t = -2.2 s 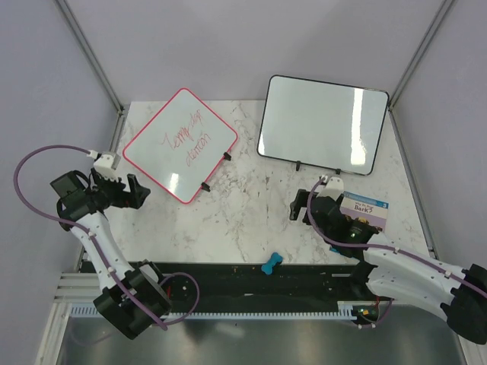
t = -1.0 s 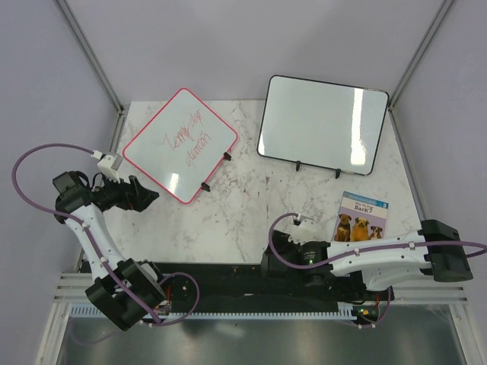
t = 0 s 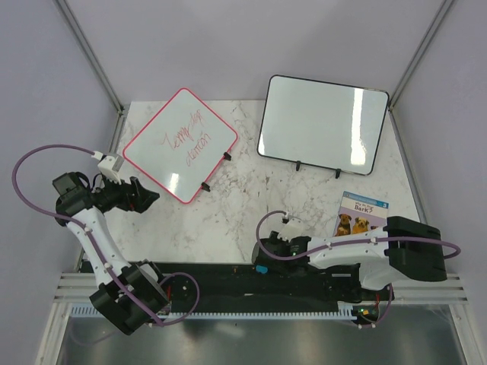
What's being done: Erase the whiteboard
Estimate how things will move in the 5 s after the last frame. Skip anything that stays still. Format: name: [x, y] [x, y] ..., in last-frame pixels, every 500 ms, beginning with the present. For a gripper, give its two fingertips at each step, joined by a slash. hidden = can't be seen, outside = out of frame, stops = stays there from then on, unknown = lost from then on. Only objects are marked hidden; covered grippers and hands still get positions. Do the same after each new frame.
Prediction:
blue bone-shaped eraser: [266, 264] [257, 246] [257, 218] [260, 212] hidden hidden hidden hidden hidden hidden [221, 148]
robot's left gripper: [138, 189]/[158, 195] [138, 189]/[158, 195] [136, 185]/[153, 188] [135, 186]/[153, 190] [137, 189]/[155, 192] [138, 191]/[156, 193] [137, 191]/[155, 194] [138, 192]/[155, 194] [115, 174]/[133, 172] [115, 174]/[127, 170] [135, 173]/[147, 170]
robot's right gripper: [263, 254]/[271, 257] [255, 242]/[263, 244] [244, 202]/[257, 201] [248, 205]/[261, 203] [244, 203]/[263, 200] [257, 211]/[269, 209] [257, 212]/[267, 210] [262, 210]/[263, 210] [247, 189]/[248, 189] [236, 159]/[237, 158] [222, 153]/[223, 152]

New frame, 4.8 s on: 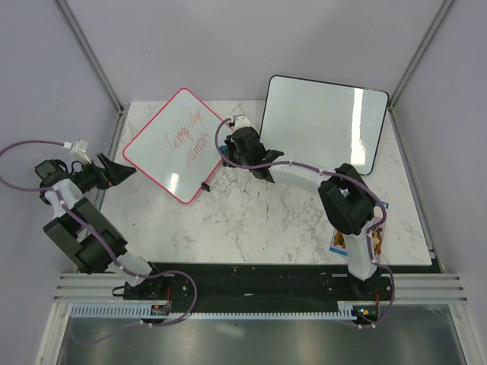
blue bone-shaped eraser: [226, 153] [215, 143] [210, 137] [211, 136] [212, 132] [209, 136] [194, 153] [201, 156] hidden [211, 140] [176, 150]
pink-framed whiteboard: [181, 145] [182, 145] [185, 143] [189, 139] [190, 139] [189, 140] [189, 141] [191, 138] [191, 138] [189, 139] [187, 140]
robot's left gripper: [124, 173]/[135, 170] [141, 171]/[153, 167] [152, 163]/[162, 162] [162, 158]/[167, 157] [160, 157]/[165, 157] [161, 163]/[165, 163] [160, 163]/[164, 163] [162, 163]/[165, 163] [164, 164]/[167, 164] [163, 170]/[167, 170] [160, 172]/[164, 172]
robot's right gripper: [226, 155]/[227, 155] [213, 139]/[213, 139] [209, 138]/[210, 137] [212, 136]/[213, 136] [213, 131]/[214, 131] [209, 136]/[210, 135] [191, 156]/[192, 156] [200, 158]/[201, 158] [224, 140]/[225, 140] [211, 140]/[212, 140] [175, 151]/[175, 151]

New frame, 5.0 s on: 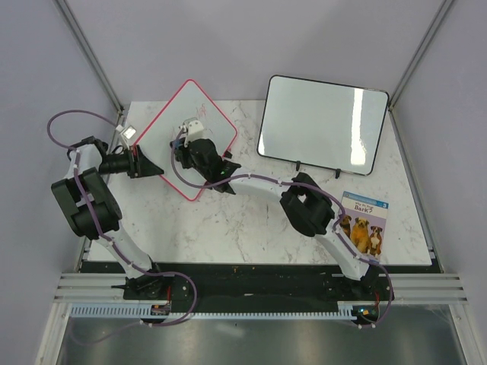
blue bone-shaped eraser: [177, 151] [165, 145] [196, 139] [206, 144] [207, 147] [208, 149] [203, 144] [194, 133] [174, 136] [175, 134] [192, 122]
robot's left gripper: [161, 172]/[164, 172] [149, 165]/[153, 166] [151, 170]/[154, 170] [152, 170]/[157, 169] [151, 165]/[158, 163] [156, 157]/[156, 157] stops
robot's right gripper: [177, 151]/[178, 151] [166, 145]/[167, 145] [204, 133]/[205, 133] [205, 145]/[206, 145] [206, 148]/[207, 148] [207, 150]/[208, 150] [207, 153]/[207, 153] [190, 127]/[191, 127] [175, 137]/[175, 136] [166, 141]/[167, 140] [198, 118]/[199, 118]

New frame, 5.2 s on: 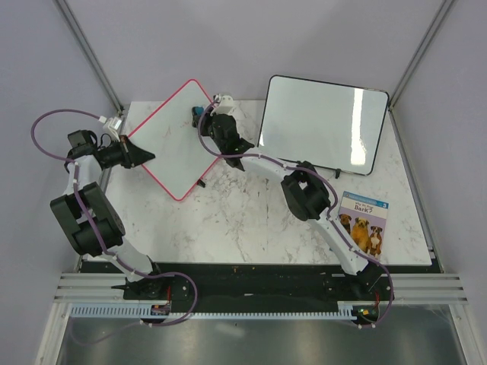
blue bone-shaped eraser: [198, 117] [169, 138] [173, 135] [200, 119] [213, 130] [208, 135] [195, 144] [209, 147] [210, 143] [206, 121] [208, 112]
robot's right gripper: [196, 119]/[196, 119] [162, 146]/[163, 146] [164, 141]/[165, 141] [201, 116]/[202, 116] [213, 133]/[214, 133] [205, 137]/[206, 137] [193, 145]/[194, 145] [211, 147]/[212, 147] [211, 145]/[211, 145] [206, 124]/[207, 124] [203, 100]/[204, 100]

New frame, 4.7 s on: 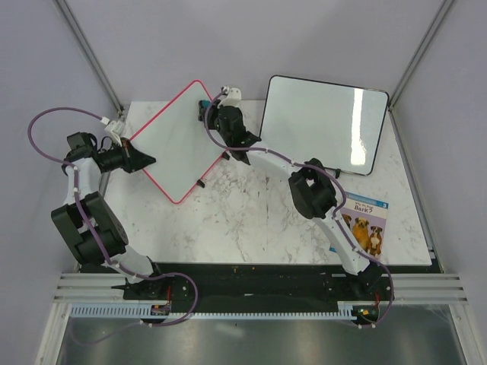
blue bone-shaped eraser: [204, 111] [211, 112] [214, 117] [192, 125] [182, 151] hidden hidden hidden hidden hidden hidden
robot's left gripper: [157, 161]/[157, 161] [156, 162]/[156, 162] [156, 162]/[156, 162] [155, 164]/[155, 164] [158, 161]/[158, 161] [158, 159]/[159, 159] [159, 158]/[159, 158] [159, 157]/[159, 157] [159, 164]/[161, 164] [152, 171]/[159, 172] [138, 176]/[152, 179]
robot's right gripper: [203, 111]/[204, 111] [205, 103]/[206, 103] [211, 119]/[212, 119] [190, 128]/[190, 128] [185, 151]/[186, 151] [232, 156]/[233, 156] [255, 203]/[256, 203] [251, 204]/[258, 203] [247, 209]/[259, 206] [250, 215]/[266, 211] [248, 218]/[270, 212]

